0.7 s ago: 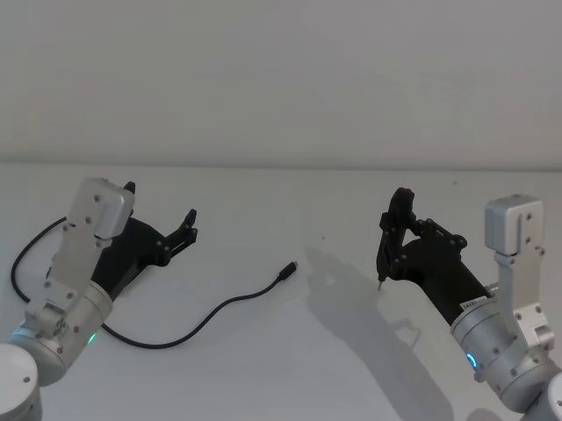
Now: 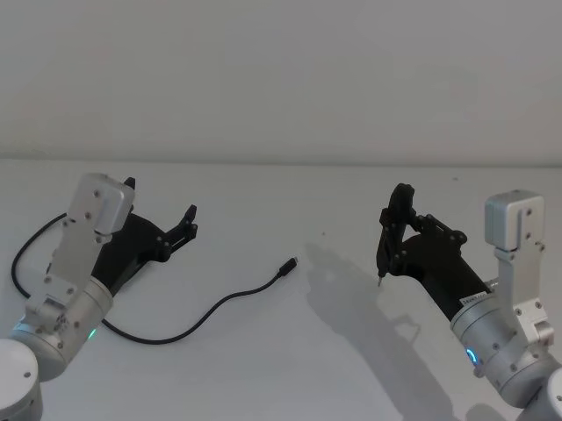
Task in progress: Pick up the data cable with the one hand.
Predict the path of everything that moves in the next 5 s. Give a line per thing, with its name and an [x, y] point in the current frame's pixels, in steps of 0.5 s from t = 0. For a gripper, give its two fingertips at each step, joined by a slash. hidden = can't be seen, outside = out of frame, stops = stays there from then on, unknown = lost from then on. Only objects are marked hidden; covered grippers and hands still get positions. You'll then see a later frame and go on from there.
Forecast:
robot's left gripper: [132, 181]/[190, 209] [133, 180]/[190, 209] [161, 155]/[214, 187] [198, 135]/[245, 171] [231, 135]/[269, 175] [261, 169]/[289, 211] [267, 205]/[294, 249] [258, 218]/[292, 262] [241, 240]/[279, 284] [236, 258]/[275, 299] [223, 273]/[262, 312]

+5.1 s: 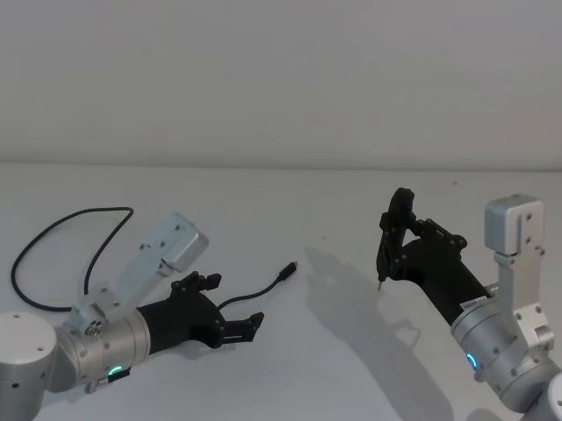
black screwdriver: [393, 233] [393, 232] [393, 230] [392, 227] [359, 216] [330, 209] [317, 213] [305, 218] [301, 217] stops
robot's left gripper: [221, 274]/[260, 313] [217, 285]/[255, 323] [222, 294]/[248, 321] [228, 304]/[237, 313] [230, 308]/[232, 311] stops
robot's right gripper: [385, 213]/[401, 208] [385, 213]/[401, 208] [385, 213]/[401, 208] [384, 211]/[400, 206] [352, 196]/[368, 191] [320, 191]/[335, 185] [307, 190]/[321, 183] [294, 199]/[308, 192] [291, 197]/[305, 190] stops

